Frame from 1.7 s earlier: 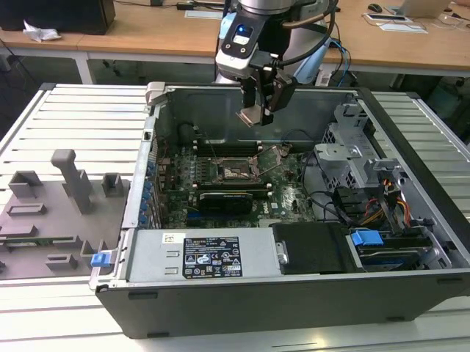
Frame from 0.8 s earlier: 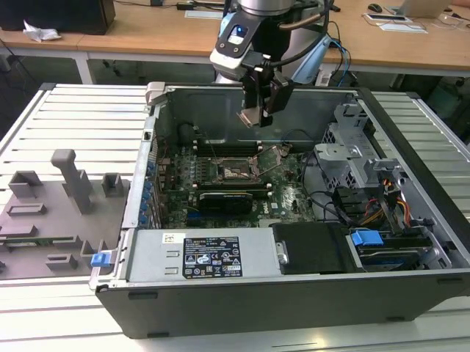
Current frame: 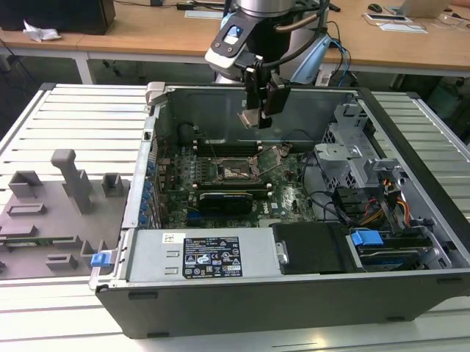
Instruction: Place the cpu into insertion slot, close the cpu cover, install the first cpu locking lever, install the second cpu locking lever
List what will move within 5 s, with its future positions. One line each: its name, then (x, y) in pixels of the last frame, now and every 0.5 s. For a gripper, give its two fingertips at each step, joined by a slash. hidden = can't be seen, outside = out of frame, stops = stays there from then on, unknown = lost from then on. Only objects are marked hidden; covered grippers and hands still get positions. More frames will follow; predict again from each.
silver cpu chip: (253, 118) (253, 120) (253, 121) (253, 123) (253, 124) (253, 125) (253, 127) (253, 128) (252, 130) stops
gripper: (263, 127)/(253, 112) (262, 128)/(253, 113) (262, 130)/(254, 115) (261, 132)/(254, 117) (260, 134)/(254, 118) (260, 135)/(254, 120) (260, 137)/(253, 121) (260, 138)/(253, 123) (259, 140)/(253, 124) stops

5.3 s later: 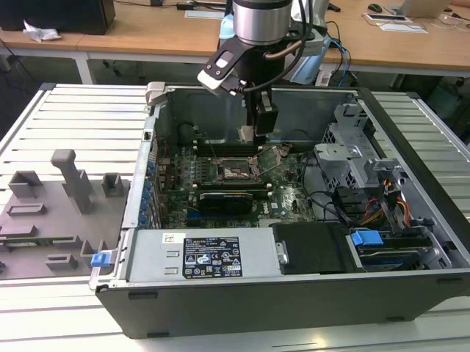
silver cpu chip: (251, 133) (251, 135) (250, 136) (250, 137) (250, 138) (249, 139) (249, 140) (248, 141) stops
gripper: (258, 144)/(252, 128) (258, 145)/(252, 129) (257, 145)/(252, 130) (257, 146)/(252, 130) (256, 147)/(251, 131) (256, 148)/(251, 133) (256, 149)/(251, 134) (255, 150)/(250, 134) stops

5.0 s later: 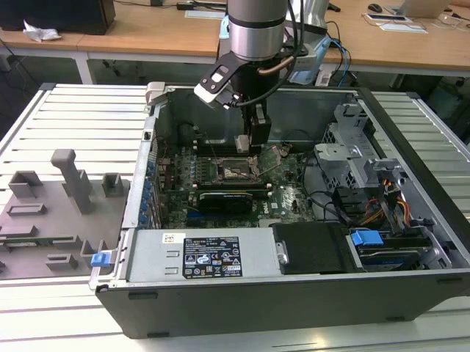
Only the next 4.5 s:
silver cpu chip: (248, 144) (247, 145) (247, 146) (247, 147) (246, 149) (246, 150) (246, 152) stops
gripper: (254, 153)/(249, 137) (254, 154)/(249, 138) (253, 155)/(249, 139) (253, 156)/(249, 140) (252, 158)/(248, 143) (252, 160)/(248, 144) (251, 162)/(248, 146) stops

